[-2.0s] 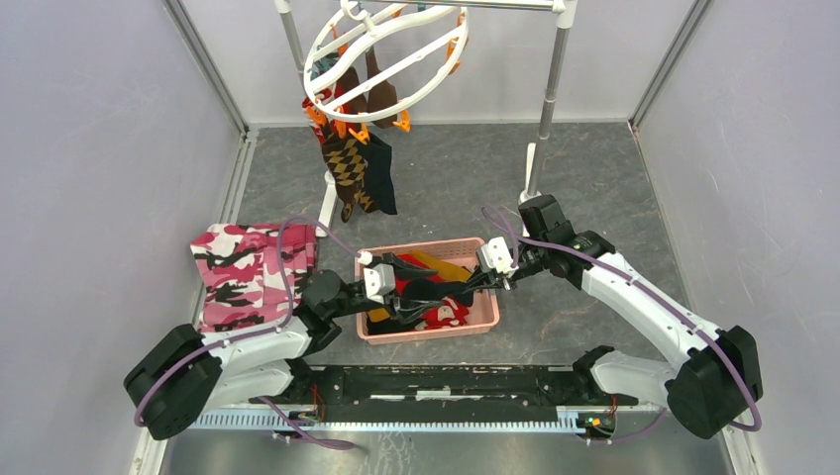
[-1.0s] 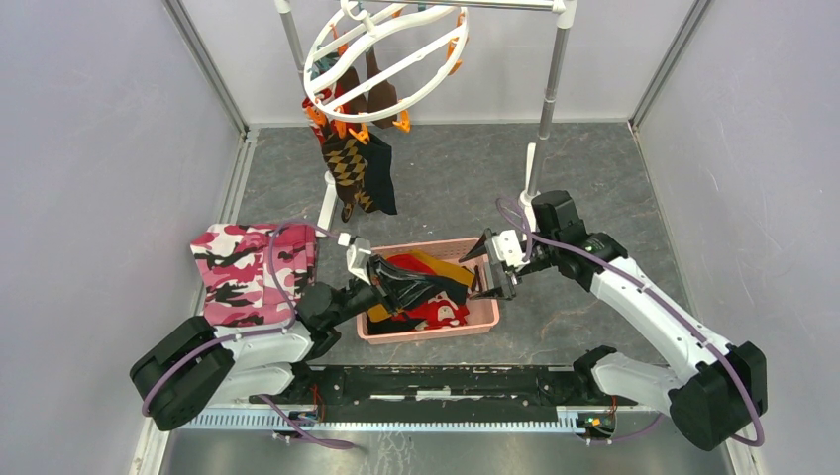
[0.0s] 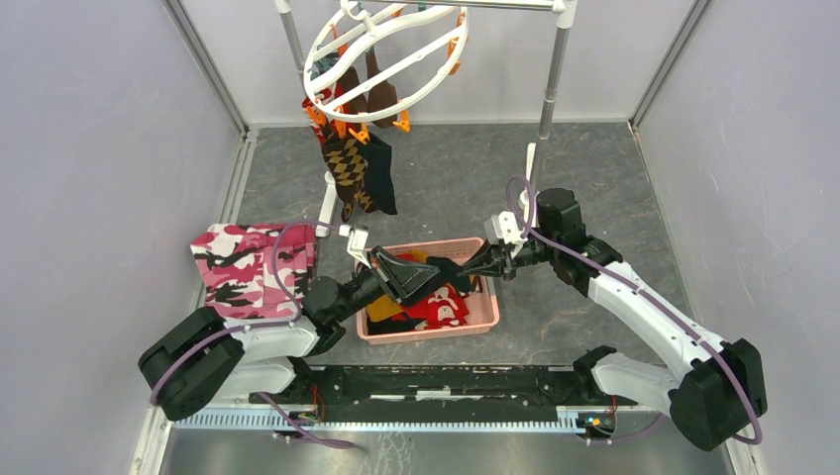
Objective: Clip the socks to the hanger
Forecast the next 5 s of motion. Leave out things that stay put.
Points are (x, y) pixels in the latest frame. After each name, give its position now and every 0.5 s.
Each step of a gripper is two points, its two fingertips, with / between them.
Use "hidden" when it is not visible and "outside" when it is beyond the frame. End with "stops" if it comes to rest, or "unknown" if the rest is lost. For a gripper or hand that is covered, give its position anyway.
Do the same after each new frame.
black sock: (440, 276) (451, 260) (453, 257) (444, 271) (440, 267) (441, 267) (440, 264) (440, 265) (441, 267) (437, 269) (424, 267)
robot's left gripper: (438, 266)/(438, 266) (391, 234)/(412, 257) (405, 200)/(430, 216) (427, 257)/(438, 287) (423, 260)/(431, 278) (431, 256)/(436, 268) (426, 248)/(434, 265) (418, 240)/(430, 262) (436, 255)/(439, 270) (433, 266)/(433, 266) (420, 260)/(420, 260)
robot's right gripper: (457, 271)/(457, 271) (471, 250)/(471, 250) (474, 246)/(474, 246) (460, 263)/(460, 263) (452, 256)/(452, 256) (450, 258)/(450, 258) (450, 258)/(450, 258) (451, 258)/(451, 258) (451, 259)/(451, 259) (457, 264)/(449, 235) (450, 193)/(451, 142)

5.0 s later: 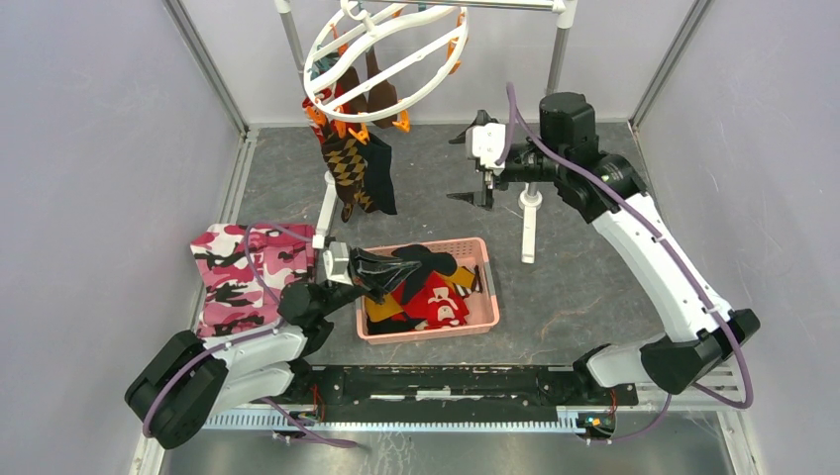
black sock: (423, 266) (427, 290) (429, 291) (431, 292) (433, 289) (434, 287) (431, 292) (430, 295) (421, 305) (432, 300) (436, 297)
robot's left gripper: (420, 260)/(420, 260) (430, 278)/(430, 278) (433, 286)/(433, 286) (437, 285)/(437, 285) (436, 275)/(438, 282) (429, 266)/(440, 273) (432, 266)/(445, 262) (441, 266)/(441, 266) (427, 285)/(427, 285) (440, 286)/(440, 286) (449, 288)/(449, 288)
robot's right gripper: (448, 193)/(450, 143) (453, 242)/(445, 200) (466, 304)/(454, 269) (452, 298)/(445, 274) (448, 286)/(448, 286) (454, 280)/(454, 280) (451, 283)/(451, 283) (451, 286)/(451, 283) (462, 297)/(454, 266) (457, 301)/(448, 271) (455, 300)/(446, 278)

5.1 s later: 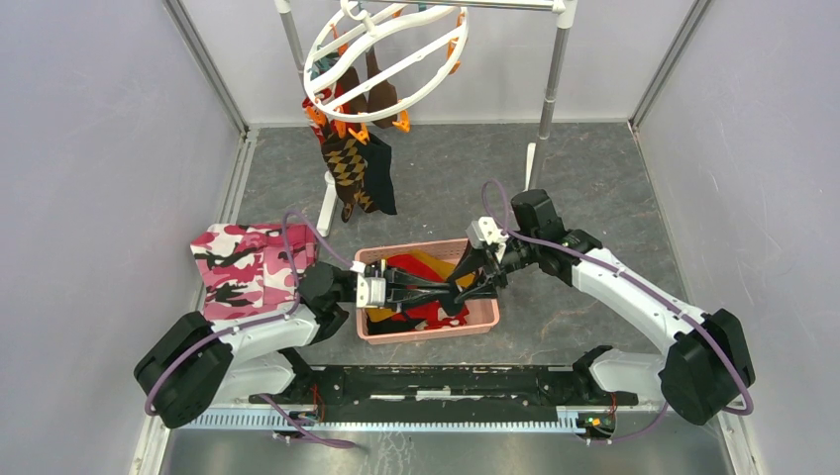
black sock: (437, 297) (439, 296) (437, 294) (437, 295) (436, 296) (435, 293) (433, 280) (428, 267) (421, 253) stops
robot's left gripper: (449, 288)/(449, 288) (450, 285)/(450, 287) (425, 268)/(432, 307) (429, 271)/(437, 294) (436, 275)/(439, 286) (440, 283)/(440, 283) (429, 271)/(429, 271) (426, 256)/(426, 256) (414, 241)/(414, 241) stops
robot's right gripper: (454, 298)/(447, 280) (452, 291)/(452, 291) (459, 285)/(459, 285) (461, 284)/(461, 284) (461, 284)/(461, 284) (464, 291)/(459, 276) (465, 247)/(459, 207) (442, 181)/(448, 134) (410, 172)/(423, 127) (401, 145)/(421, 111) (390, 140)/(409, 114)

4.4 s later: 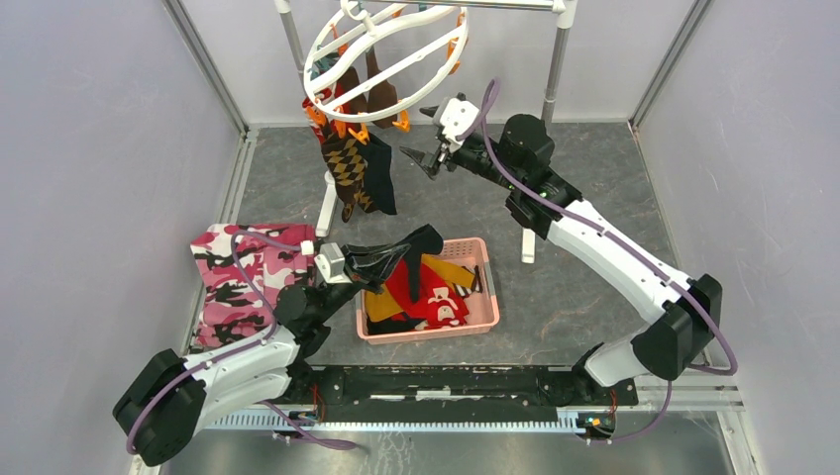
black sock: (417, 252) (417, 252) (417, 252) (417, 252) (417, 252) (413, 222) (408, 198) (409, 192) (413, 189) (417, 185) (415, 182)
robot's left gripper: (409, 241)/(409, 241) (408, 242)/(408, 242) (409, 242)/(409, 242) (408, 243)/(408, 243) (408, 243)/(408, 243) (407, 212)/(407, 212) (396, 182)/(396, 182) (398, 182)/(398, 182) (404, 175)/(404, 175) (404, 162)/(404, 162) (403, 159)/(403, 159)
robot's right gripper: (402, 146)/(421, 110) (392, 142)/(411, 114) (388, 127)/(406, 102) (387, 124)/(401, 106) (391, 117)/(394, 112) (388, 120)/(392, 115) (387, 122)/(391, 117) (387, 127)/(390, 121) stops

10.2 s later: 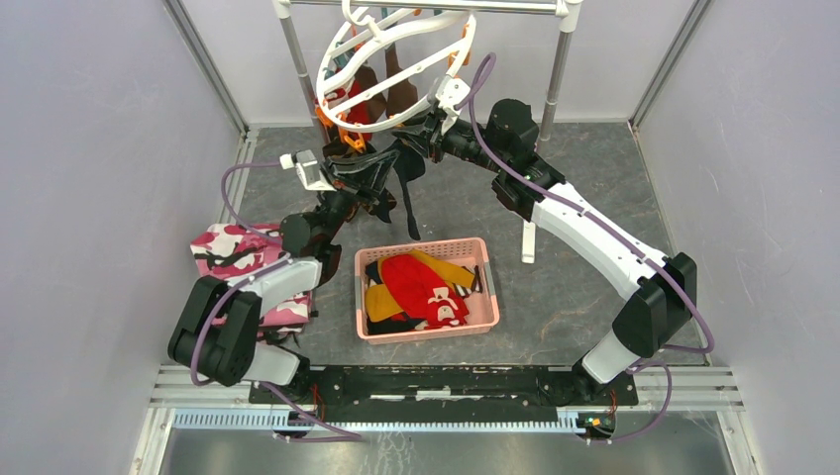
black sock: (408, 176) (409, 176) (410, 173) (407, 175) (409, 175) (408, 175) (405, 176) (394, 180) (383, 181) (380, 156) (379, 178)
orange clip: (402, 127) (402, 127) (402, 127) (402, 127) (402, 127) (404, 124) (407, 125) (398, 130) (386, 134) (380, 131) (379, 135)
robot's left gripper: (397, 148)/(397, 148) (396, 150)/(396, 150) (400, 145)/(400, 145) (396, 142)/(396, 142) (398, 143)/(398, 143) (398, 143)/(398, 143) (397, 143)/(397, 143) (396, 151)/(398, 154) (365, 167)/(375, 178) (347, 195)/(372, 203) (370, 234)/(391, 243)
robot's right gripper: (393, 128)/(395, 123) (392, 128)/(395, 123) (393, 128)/(396, 122) (395, 126)/(398, 120) (394, 126)/(397, 121) (393, 131)/(400, 118) (393, 137)/(409, 110) (415, 144)/(431, 110) (446, 160)/(460, 123) (466, 210)/(473, 168) (475, 261)/(479, 224)

